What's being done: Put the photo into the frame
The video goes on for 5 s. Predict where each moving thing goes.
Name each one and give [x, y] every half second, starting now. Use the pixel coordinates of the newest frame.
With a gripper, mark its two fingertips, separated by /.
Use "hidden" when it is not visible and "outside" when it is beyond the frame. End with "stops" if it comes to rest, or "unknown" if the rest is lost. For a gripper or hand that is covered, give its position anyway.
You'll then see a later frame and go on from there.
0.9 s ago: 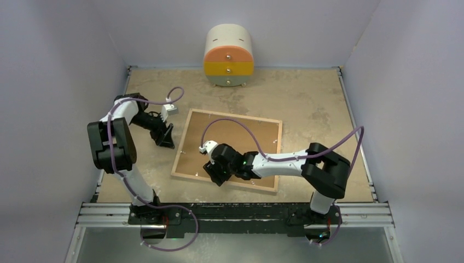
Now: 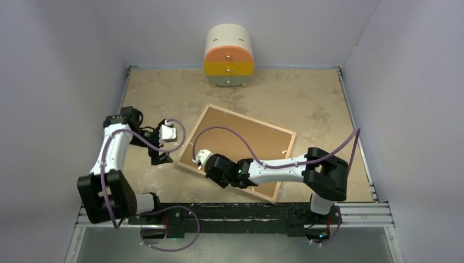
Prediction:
white picture frame with photo: [239, 149] [230, 147] [227, 144] [225, 141] [224, 137] [223, 132] [213, 135] [237, 130] [237, 142] [229, 142] [225, 142]
robot's left gripper: [173, 140]/[173, 161] [178, 138]/[174, 158] [184, 132]/[182, 138] [183, 125]/[182, 130] [183, 123]/[182, 128] [182, 107]/[181, 125] [156, 66]/[172, 89] [142, 72]/[163, 91] [149, 108]/[165, 122] [150, 116]/[166, 129] [152, 118]/[167, 131]
robot's right gripper: [218, 177]/[218, 177] [205, 152]/[206, 151] [201, 151]/[202, 150] [203, 150]/[215, 134] [214, 159]/[222, 141] [216, 139]/[220, 134] [204, 119]/[208, 115] [253, 108]/[257, 108] [265, 137]/[268, 139] [256, 143]/[260, 145] [252, 140]/[267, 146]

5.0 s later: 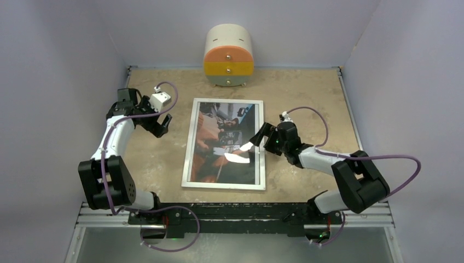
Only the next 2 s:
robot's left gripper: [152, 118]/[167, 130] [157, 128]/[172, 138] [160, 128]/[178, 133] [165, 127]/[184, 134] [164, 119]/[183, 125]
robot's right gripper: [251, 140]/[266, 146] [282, 127]/[299, 136] [305, 123]/[324, 132] [300, 126]/[320, 132] [302, 118]/[321, 123]

